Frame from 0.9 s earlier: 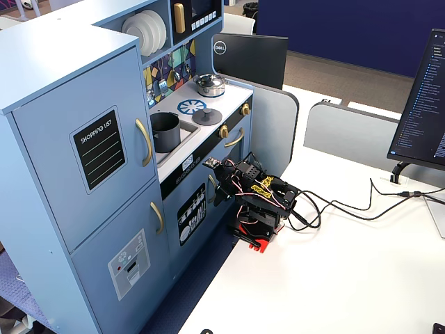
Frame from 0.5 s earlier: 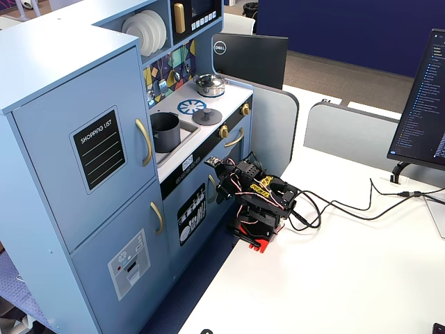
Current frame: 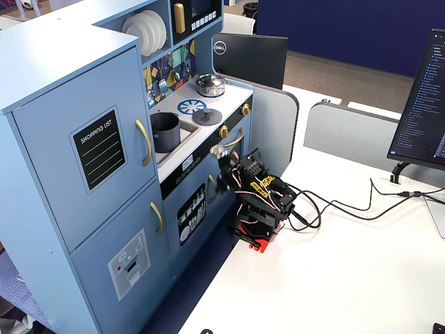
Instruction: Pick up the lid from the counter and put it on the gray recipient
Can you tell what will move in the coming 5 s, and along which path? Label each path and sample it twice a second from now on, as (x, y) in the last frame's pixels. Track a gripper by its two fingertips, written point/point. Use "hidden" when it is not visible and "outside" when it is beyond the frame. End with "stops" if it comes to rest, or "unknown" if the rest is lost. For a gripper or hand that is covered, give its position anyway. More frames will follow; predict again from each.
gray lid: (207, 116) (207, 116) (207, 116) (207, 116) (207, 116) (207, 116) (208, 116) (207, 113) (195, 106) (173, 103) (165, 111)
black robot gripper: (218, 196)/(222, 194) (211, 123)/(218, 121) (210, 118)/(220, 115) (204, 115)/(221, 113) (200, 113)/(217, 109) (198, 112)/(214, 108) (199, 111)/(211, 108) (201, 107)/(207, 105) (189, 100)/(195, 98) (167, 97)/(172, 93) (158, 104)/(164, 101)

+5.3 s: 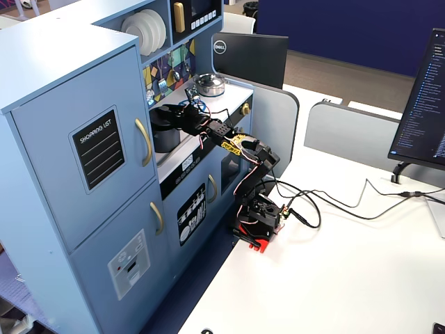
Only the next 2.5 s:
black robot gripper: (155, 111)/(161, 107) (154, 115)/(159, 111) (152, 120)/(159, 113) (160, 129)/(168, 120) (196, 163)/(203, 157) (216, 205)/(218, 203)

